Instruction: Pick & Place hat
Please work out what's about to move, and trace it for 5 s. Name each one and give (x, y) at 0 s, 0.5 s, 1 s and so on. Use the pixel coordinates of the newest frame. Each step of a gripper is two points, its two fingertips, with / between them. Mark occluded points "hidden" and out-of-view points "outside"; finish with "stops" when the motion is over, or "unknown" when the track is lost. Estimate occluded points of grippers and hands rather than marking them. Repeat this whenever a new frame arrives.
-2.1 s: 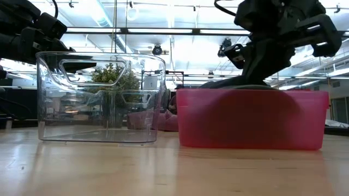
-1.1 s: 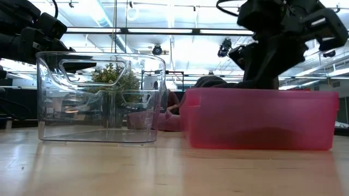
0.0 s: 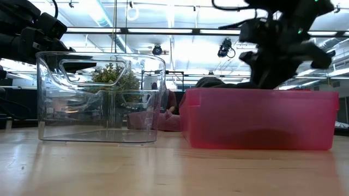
pink plastic bin: (259, 119) (252, 119) (262, 120) (254, 119) (245, 118) (250, 119) (250, 119) (256, 119) (279, 120) stops
dark green hat: (243, 106) (245, 106) (251, 102) (246, 102) (240, 102) (242, 101) (244, 102) (253, 109) (273, 110) (270, 106) (269, 105)
robot's right gripper: (258, 96)/(251, 95) (252, 113)/(251, 112) (257, 94)/(254, 94) (227, 86)/(226, 86) (217, 105)/(216, 105) (220, 80)/(220, 80) (230, 89)/(229, 90) (244, 122)/(243, 122) (268, 122)/(266, 122) (262, 103)/(260, 103) (254, 67)/(253, 69)

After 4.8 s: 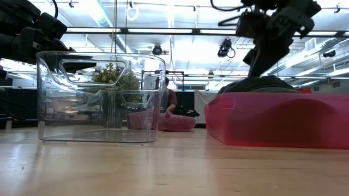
robot's left gripper: (94, 64)/(91, 63) (94, 64)/(91, 63) (94, 64)/(91, 63) (94, 64)/(91, 63) (94, 64)/(91, 63) (94, 64)/(91, 63) (94, 64)/(91, 63) (94, 64)/(91, 63) (94, 64)/(91, 63) (94, 64)/(91, 63) (90, 62)/(86, 57)
robot's right gripper: (254, 78)/(252, 79) (258, 40)/(257, 41) (267, 5)/(265, 7) outside outside outside (281, 25)/(279, 26) (287, 43)/(284, 43) stops

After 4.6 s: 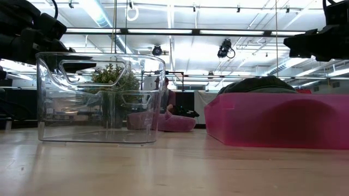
robot's left gripper: (94, 64)/(91, 63) (90, 60)/(85, 53) (97, 48)/(95, 40) outside outside outside outside outside outside outside outside

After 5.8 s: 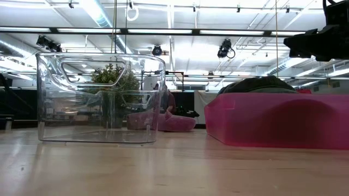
pink visor hat: hidden hidden hidden (139, 42) (123, 53) (118, 54) (114, 118) stops
robot's left gripper: outside outside outside (124, 36)/(123, 36) (109, 44)/(109, 44) (112, 44)/(110, 43) (113, 44)/(111, 43) (145, 39)/(146, 41) (181, 47)/(187, 47) (173, 68)/(179, 68) (166, 76)/(171, 74)

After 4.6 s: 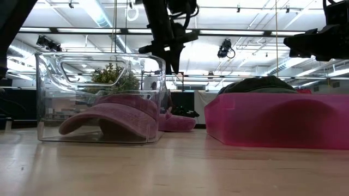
pink visor hat: (161, 121) (161, 121) (164, 116) (167, 111) (170, 91) (172, 54) (162, 46) (146, 54) (136, 50) (127, 47) (121, 49)
robot's left gripper: (169, 72)/(174, 71) (166, 77)/(172, 76) (163, 105)/(168, 106) (166, 119)/(166, 119) (184, 73)/(184, 73) (169, 39)/(169, 39) (146, 38)/(146, 38) (131, 37)/(131, 37) (123, 28)/(123, 28) (98, 33)/(98, 33) (99, 40)/(99, 40)

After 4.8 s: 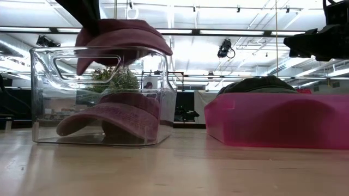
clear plastic bin: (103, 96) (103, 96) (103, 96) (103, 96) (103, 96) (103, 96) (99, 96) (96, 95) (92, 95) (97, 96) (100, 95)
pink visor hat: (113, 118) (113, 118) (114, 118) (114, 118) (114, 118) (114, 118) (111, 119) (108, 119) (105, 119) (109, 119) (111, 119)
pink visor hat: (122, 45) (121, 53) (121, 60) (121, 62) (115, 100) (115, 100) (112, 101) (110, 103) (107, 105) (111, 106) (113, 105)
robot's left gripper: (97, 35)/(97, 35) (100, 48)/(100, 48) (96, 50)/(96, 50) (103, 50)/(99, 51) (110, 50)/(104, 52) (102, 51)/(98, 52) (100, 49)/(98, 51) (100, 80)/(98, 82) (105, 106)/(103, 108) (110, 107)/(109, 108) (112, 107)/(111, 108)

